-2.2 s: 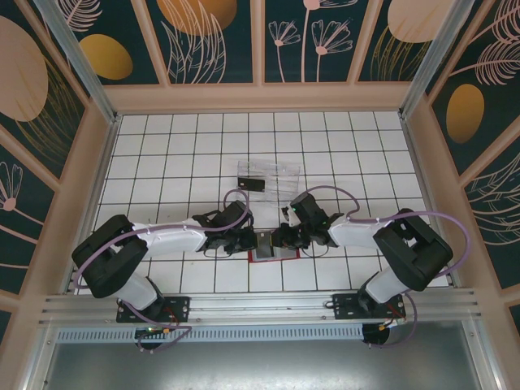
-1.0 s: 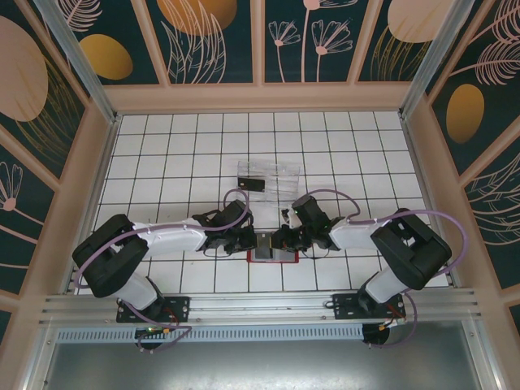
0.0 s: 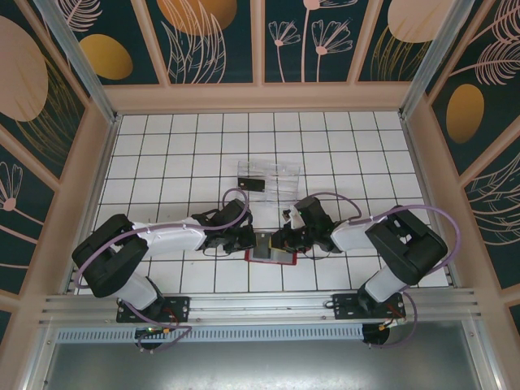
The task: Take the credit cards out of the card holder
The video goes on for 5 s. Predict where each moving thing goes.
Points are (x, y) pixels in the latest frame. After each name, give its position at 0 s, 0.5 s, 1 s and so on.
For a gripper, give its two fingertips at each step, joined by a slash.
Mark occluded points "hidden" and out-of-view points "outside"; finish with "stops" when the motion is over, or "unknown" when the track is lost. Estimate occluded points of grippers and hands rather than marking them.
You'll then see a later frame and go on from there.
black credit card: (262, 245) (262, 245) (264, 246) (265, 246) (266, 246) (266, 246) (273, 245) (284, 227) (290, 199) (276, 185) (255, 184)
robot's left gripper: (254, 243)/(256, 243) (254, 243)/(256, 243) (255, 244)/(257, 244) (255, 244)/(257, 243) (256, 244)/(258, 244) (257, 244)/(259, 244) (256, 244)/(258, 244) (255, 242)/(259, 241) (249, 210)/(254, 209) (223, 194)/(229, 194) (196, 188)/(203, 188)
robot's right gripper: (266, 243)/(268, 244) (269, 243)/(269, 243) (274, 242)/(274, 242) (273, 242)/(275, 243) (270, 244)/(273, 245) (270, 245)/(272, 245) (277, 242)/(277, 242) (293, 234)/(293, 234) (294, 193)/(294, 193) (285, 186)/(285, 186) (264, 180)/(264, 179)

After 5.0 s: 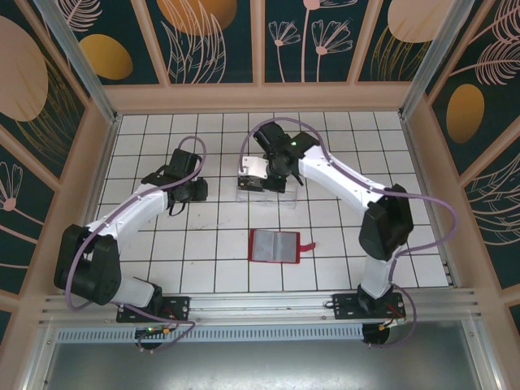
robot's right gripper: (263, 179)/(263, 179) (250, 176)/(250, 176) (251, 181)/(251, 181) (250, 180)/(250, 180) (251, 180)/(251, 180) (252, 177)/(252, 177) (250, 177)/(250, 177) (250, 179)/(250, 179) (251, 183)/(251, 183) (251, 183)/(251, 182) (250, 176)/(250, 171)

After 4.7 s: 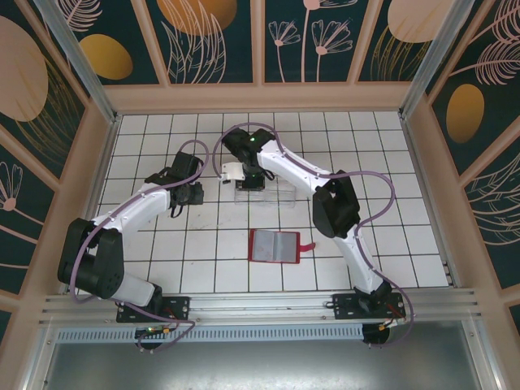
robot's left gripper: (189, 192)/(196, 192) (189, 192)/(196, 192) (191, 192)/(198, 193) (192, 192)/(199, 192) (192, 192)/(199, 192) (192, 192)/(199, 192) (220, 198)/(225, 198) (249, 232)/(252, 231) (265, 243)/(266, 243) (264, 247)/(265, 246) (267, 248)/(269, 247)
robot's right gripper: (251, 182)/(251, 179) (250, 173)/(250, 167) (258, 160)/(262, 155) (254, 223)/(261, 220) (254, 244)/(266, 239) (258, 241)/(262, 240) (266, 242)/(269, 240) (269, 240)/(271, 239) stops

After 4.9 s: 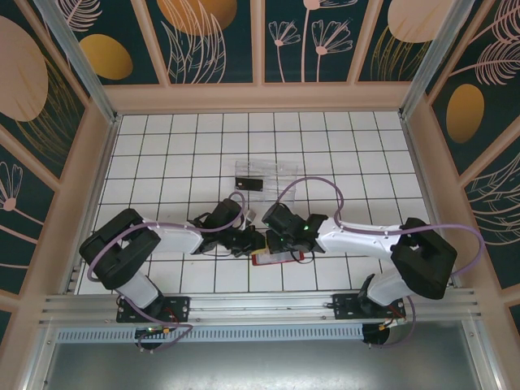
robot's left gripper: (268, 248)/(269, 247) (266, 248)/(268, 247) (270, 244)/(271, 243) (282, 238)/(284, 237) (292, 244)/(295, 243) (285, 232)/(288, 232) (256, 243)/(260, 242) (248, 249)/(254, 248) (245, 241)/(250, 240) (245, 240)/(251, 239) (250, 245)/(255, 244)
robot's right gripper: (269, 240)/(272, 239) (271, 239)/(273, 239) (269, 237)/(274, 237) (285, 221)/(294, 221) (297, 218)/(307, 219) (297, 221)/(306, 222) (281, 232)/(288, 232) (296, 236)/(305, 237) (285, 249)/(294, 249) (280, 242)/(289, 242) (267, 237)/(275, 237)

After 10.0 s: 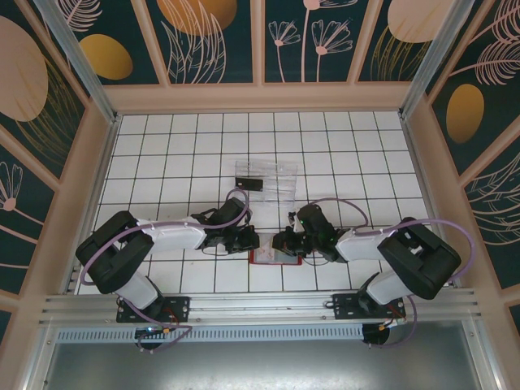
white patterned credit card: (265, 248) (267, 248) (282, 246) (291, 230) (290, 203) (287, 195) (284, 190) stops
robot's left gripper: (258, 246)/(260, 245) (258, 246)/(260, 246) (257, 246)/(259, 246) (255, 244)/(257, 244) (252, 235)/(256, 235) (251, 234)/(254, 234) (250, 236)/(253, 236) stops
robot's right gripper: (269, 243)/(270, 244) (272, 241)/(273, 242) (281, 240)/(282, 240) (294, 226)/(294, 226) (289, 194)/(289, 194) (284, 186)/(284, 185) (279, 181)/(279, 181) (274, 178)/(274, 178) (275, 178)/(275, 178) (277, 179)/(277, 179) (279, 180)/(279, 180)

